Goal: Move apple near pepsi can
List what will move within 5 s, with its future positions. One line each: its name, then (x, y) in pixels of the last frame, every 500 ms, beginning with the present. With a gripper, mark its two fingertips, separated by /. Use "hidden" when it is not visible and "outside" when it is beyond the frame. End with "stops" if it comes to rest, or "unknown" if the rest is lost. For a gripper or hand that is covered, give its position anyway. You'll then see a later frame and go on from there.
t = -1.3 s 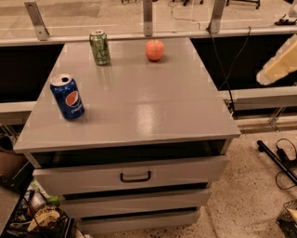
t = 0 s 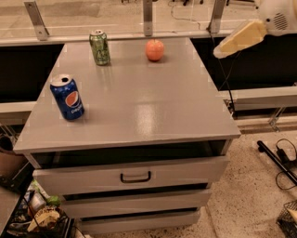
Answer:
robot gripper with yellow fingers: (217, 53)/(257, 4) (185, 61)/(222, 15) (166, 64)/(202, 24) (158, 64)/(192, 29) (157, 60)/(188, 32) (156, 57)/(186, 33) (151, 57)/(181, 32) (144, 59)/(175, 31) (138, 62)/(169, 33) (141, 61)/(171, 35) (144, 56)/(164, 39)

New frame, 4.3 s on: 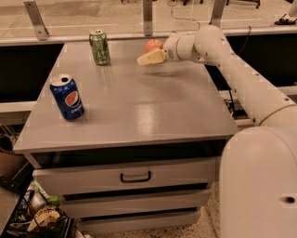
red apple: (155, 50) (153, 50) (148, 51) (142, 51) (140, 51) (140, 51) (140, 51) (139, 51) (138, 52) (136, 53) (134, 53)
robot gripper with yellow fingers: (140, 61)/(170, 34) (144, 58)/(168, 37) (146, 53)/(157, 42) (147, 50)/(153, 45) (142, 54)/(153, 44) (139, 59)/(161, 40) (136, 60)/(162, 39) (132, 57)/(155, 37) (130, 53)/(145, 39) (129, 51)/(138, 40) (127, 51)/(135, 41)

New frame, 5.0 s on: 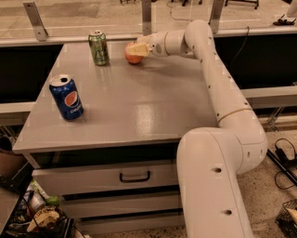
robot gripper with yellow fingers: (127, 51)/(135, 41) (127, 50)/(135, 41) (127, 50)/(135, 40) (126, 50)/(134, 40) (125, 50)/(133, 40) (122, 56)/(143, 37) (120, 59)/(145, 36) (120, 60)/(142, 40) (121, 62)/(140, 45) (122, 60)/(134, 47) (122, 59)/(131, 48)

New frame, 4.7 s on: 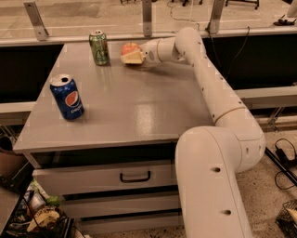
red apple: (131, 53) (130, 53) (130, 53) (130, 53) (129, 53) (141, 44) (147, 40) (150, 40) (146, 50) (139, 61) (127, 73)
robot gripper with yellow fingers: (122, 59)/(131, 47) (121, 59)/(130, 48) (121, 59)/(130, 48) (121, 59)/(130, 48) (121, 59)/(130, 47) (132, 51)/(141, 39) (137, 48)/(147, 35) (140, 49)/(149, 35) (135, 60)/(145, 43) (128, 72)/(139, 54) (116, 85)/(127, 65)

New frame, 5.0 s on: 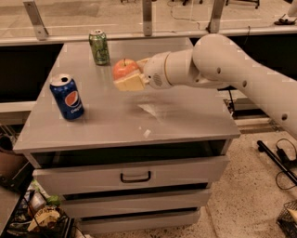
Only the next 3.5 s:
red apple: (127, 73) (109, 84) (102, 96) (100, 104) stops
robot gripper with yellow fingers: (116, 85)/(127, 65) (98, 96)/(109, 76) (91, 108)/(103, 87) (89, 117)/(102, 96) (89, 117)/(102, 96) (89, 118)/(102, 96) (89, 125)/(109, 93) (89, 132)/(116, 91)

